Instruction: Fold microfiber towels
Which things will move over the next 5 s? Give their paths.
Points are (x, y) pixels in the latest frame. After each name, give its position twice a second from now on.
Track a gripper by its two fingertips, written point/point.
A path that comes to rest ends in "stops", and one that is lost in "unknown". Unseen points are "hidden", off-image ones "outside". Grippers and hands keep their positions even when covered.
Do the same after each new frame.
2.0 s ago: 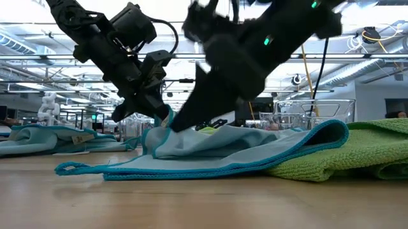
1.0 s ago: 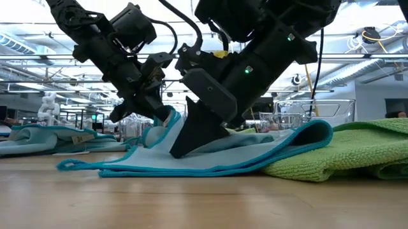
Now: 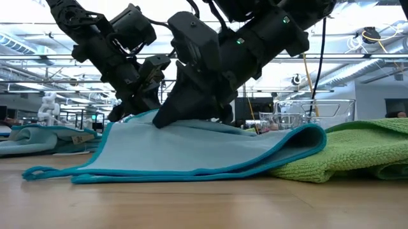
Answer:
light blue towel with teal trim and two tags: (191, 149) (191, 148) (193, 135) (203, 121) (210, 116) (212, 116) (217, 118) (216, 116) (215, 117) (215, 120) (215, 126)
robot's left gripper: (165, 124)/(165, 124) (165, 125)/(165, 124) (155, 102)/(155, 102) (151, 82)/(151, 82) (154, 63)/(155, 63) (140, 93)/(140, 93) (165, 81)/(165, 81) (161, 77)/(161, 77) (143, 92)/(143, 92) (141, 106)/(141, 106) (135, 110)/(134, 109)
robot's right gripper: (156, 125)/(158, 127) (156, 125)/(156, 125) (184, 71)/(184, 71) (249, 63)/(249, 63) (262, 49)/(262, 49) (278, 52)/(278, 52) (284, 67)/(284, 67) (291, 60)/(291, 60) (295, 61)/(295, 61) (308, 71)/(308, 71) (306, 106)/(305, 107)

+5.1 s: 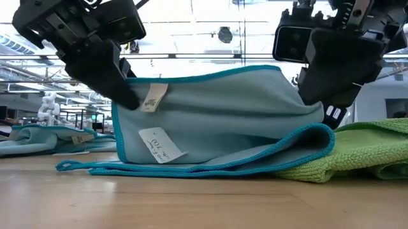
light blue towel with teal trim and two tags: (215, 127) (214, 151) (207, 155) (207, 155) (207, 155) (207, 155) (207, 155) (207, 151) (207, 147) (206, 141) (207, 129)
robot's left gripper: (131, 110)/(131, 109) (134, 113)/(124, 104) (119, 96)/(101, 56) (64, 117)/(73, 76) (52, 128)/(98, 90) (46, 152)/(100, 114) (69, 148)/(110, 119) (90, 147)/(117, 125) (113, 120)/(115, 119) (163, 72)/(163, 71) (207, 9)/(207, 8)
robot's right gripper: (307, 109)/(307, 109) (327, 113)/(322, 126) (303, 85)/(303, 106) (264, 52)/(274, 72) (269, 50)/(278, 71) (339, 13)/(344, 45) outside/(380, 32) (370, 4)/(369, 40) (353, 13)/(354, 46) (269, 8)/(287, 45) outside/(259, 46)

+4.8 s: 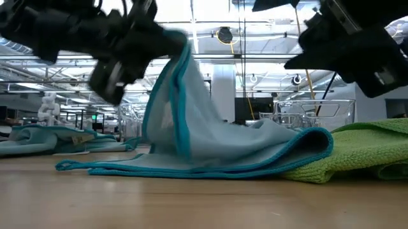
light blue towel with teal trim and two tags: (205, 135) (210, 120) (209, 123) (210, 117) (209, 116) (208, 115) (210, 113) (220, 111) (229, 113) (227, 117) (226, 117)
robot's left gripper: (186, 46)/(186, 45) (218, 4)/(218, 3) (219, 22)/(219, 21) (219, 21)/(219, 21) (218, 20)/(218, 19) (218, 24)/(218, 23) (216, 25)/(216, 24) (209, 18)/(209, 17) (195, 63)/(196, 62) (198, 71)/(198, 70) (198, 68)/(199, 67)
robot's right gripper: (251, 12)/(282, 65) outside/(214, 46) (197, 35)/(191, 80) (199, 51)/(191, 90) (195, 73)/(194, 103) (193, 83)/(193, 94) (187, 76)/(187, 76) (241, 59)/(241, 59) (285, 77)/(285, 77) (273, 65)/(273, 65) (264, 66)/(264, 66)

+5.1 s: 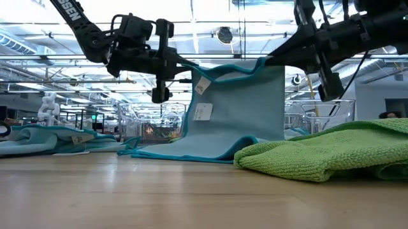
light blue towel with teal trim and two tags: (226, 117) (226, 116) (222, 120) (221, 119) (221, 119) (221, 117) (217, 111) (216, 106) (215, 108) (215, 111) (217, 113)
clear plastic bin: (152, 125) (150, 124) (145, 121) (144, 120) (142, 122) stops
robot's left gripper: (197, 68)/(197, 68) (191, 70)/(191, 69) (165, 97)/(166, 96) (172, 91)/(172, 89) (181, 84)/(181, 84) (185, 83)/(185, 82) (189, 45)/(189, 45) (175, 52)/(175, 52) (171, 46)/(171, 46) (164, 67)/(164, 66) (175, 78)/(175, 77)
robot's right gripper: (264, 62)/(264, 62) (256, 54)/(257, 54) (261, 68)/(261, 69) (262, 68)/(262, 68) (262, 68)/(262, 68) (262, 68)/(262, 68) (261, 65)/(261, 65) (263, 45)/(263, 45) (267, 41)/(267, 42) stops

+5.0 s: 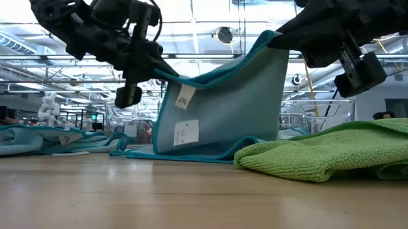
light blue towel with teal trim and two tags: (217, 113) (219, 113) (220, 113) (220, 114) (218, 114) (221, 113) (225, 111) (227, 110) (225, 110) stops
clear plastic bin: (140, 122) (147, 121) (155, 121) (168, 120) (184, 119) (183, 121) (182, 124) stops
robot's left gripper: (175, 78)/(175, 77) (179, 89)/(180, 88) (185, 84)/(185, 84) (191, 75)/(191, 75) (195, 68)/(195, 68) (199, 46)/(199, 45) (197, 56)/(197, 56) (198, 55)/(198, 54) (194, 69)/(194, 69) (197, 54)/(197, 53) (195, 61)/(195, 60)
robot's right gripper: (267, 42)/(267, 43) (267, 42)/(267, 42) (264, 45)/(264, 45) (259, 53)/(259, 53) (248, 52)/(248, 52) (264, 33)/(264, 33) (270, 39)/(270, 40) (269, 46)/(269, 47) (269, 54)/(269, 54) (266, 58)/(267, 58) (264, 41)/(264, 42)

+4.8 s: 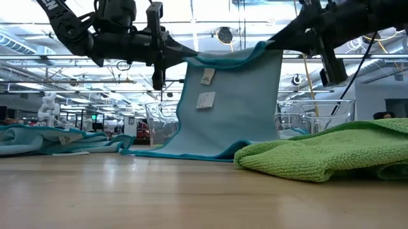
light blue towel with teal trim and two tags: (223, 109) (224, 114) (224, 106) (212, 82) (184, 62) (156, 41) (169, 48) (204, 108) (190, 132) (182, 139) (184, 136)
robot's left gripper: (197, 55)/(197, 54) (190, 75)/(190, 74) (196, 48)/(196, 48) outside outside outside outside outside outside (170, 55)/(170, 55) (148, 89)/(148, 89)
robot's right gripper: (264, 47)/(264, 47) (266, 51)/(266, 52) (264, 53)/(264, 54) outside outside outside outside outside outside (238, 61)/(238, 61) (248, 85)/(249, 85)

